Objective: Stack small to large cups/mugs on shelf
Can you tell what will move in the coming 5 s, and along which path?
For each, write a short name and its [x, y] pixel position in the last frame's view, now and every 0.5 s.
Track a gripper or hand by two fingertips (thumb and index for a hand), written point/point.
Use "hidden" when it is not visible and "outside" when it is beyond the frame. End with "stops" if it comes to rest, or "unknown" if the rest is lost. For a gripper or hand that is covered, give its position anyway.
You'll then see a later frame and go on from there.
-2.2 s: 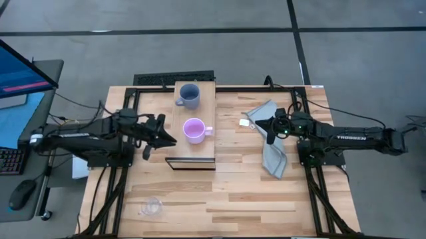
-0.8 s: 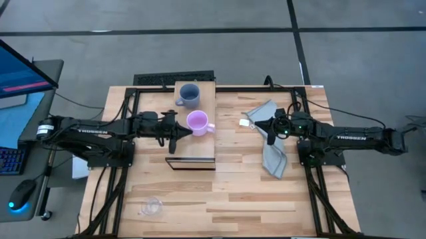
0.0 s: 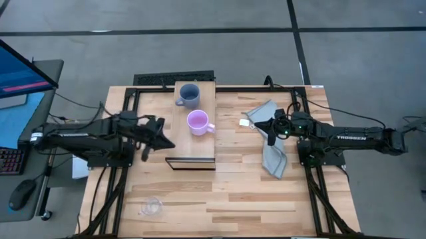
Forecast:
robot's left gripper: [175, 146]/[175, 146] [168, 152]/[165, 157] [159, 166]/[157, 169] [152, 170]/[152, 171] [149, 183]/[149, 183] [148, 192]/[148, 192] [145, 189]/[142, 198] [146, 187]/[143, 196] [148, 191]/[147, 201] [153, 194]/[152, 203] [156, 195]/[156, 202]

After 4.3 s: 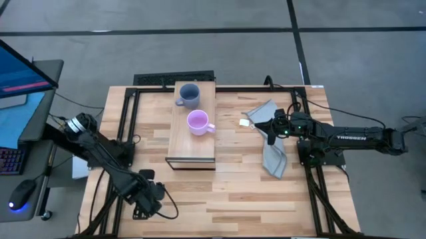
clear glass cup: hidden hidden hidden hidden hidden hidden hidden hidden [163, 194] [172, 175] [177, 154]
robot's left gripper: [150, 194]/[148, 203] [156, 194]/[155, 201] [156, 196]/[155, 202] [155, 196]/[154, 201] [154, 194]/[153, 200] [156, 193]/[155, 199] [155, 196]/[155, 198] [155, 196]/[155, 196] [158, 186]/[158, 186] [168, 159]/[168, 159] [167, 133]/[167, 133]

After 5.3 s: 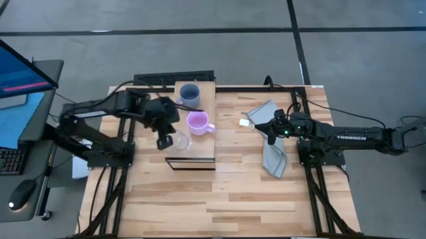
robot's left gripper: [174, 132]/[174, 132] [188, 136]/[188, 136] [187, 137]/[187, 137] [183, 137]/[183, 137] [183, 137]/[183, 137] [184, 136]/[184, 137] [183, 132]/[185, 139] [184, 130]/[185, 138] [181, 103]/[183, 111] [159, 87]/[162, 95] [157, 99]/[160, 106]

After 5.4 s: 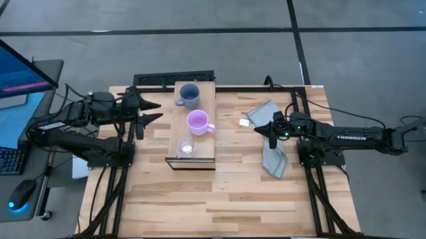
robot's left gripper: [161, 106]/[163, 113] [157, 107]/[158, 112] [154, 112]/[154, 113] [153, 111]/[154, 111] [156, 110]/[156, 110] [155, 113]/[155, 113] [157, 116]/[157, 116] [161, 121]/[161, 121] [162, 122]/[162, 122] [162, 123]/[162, 123] [162, 126]/[162, 126]
robot's right gripper: [254, 129]/[254, 129] [254, 129]/[254, 129] [254, 123]/[254, 122] [258, 113]/[258, 112] [263, 112]/[263, 112] [263, 113]/[264, 113] [263, 113]/[264, 113] [262, 117]/[262, 117] [262, 122]/[262, 122] [263, 127]/[263, 127] [263, 127]/[263, 127]

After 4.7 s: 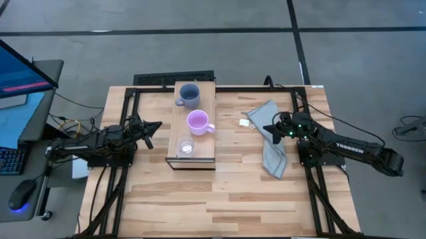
robot's left gripper: [163, 123]/[163, 123] [162, 126]/[162, 126] [164, 131]/[164, 131] [165, 138]/[165, 138] stops

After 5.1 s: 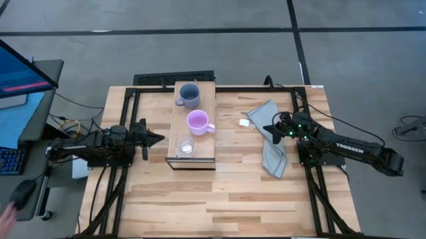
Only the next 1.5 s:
human hand: [1, 215]/[12, 202] [3, 201]/[15, 189] stops

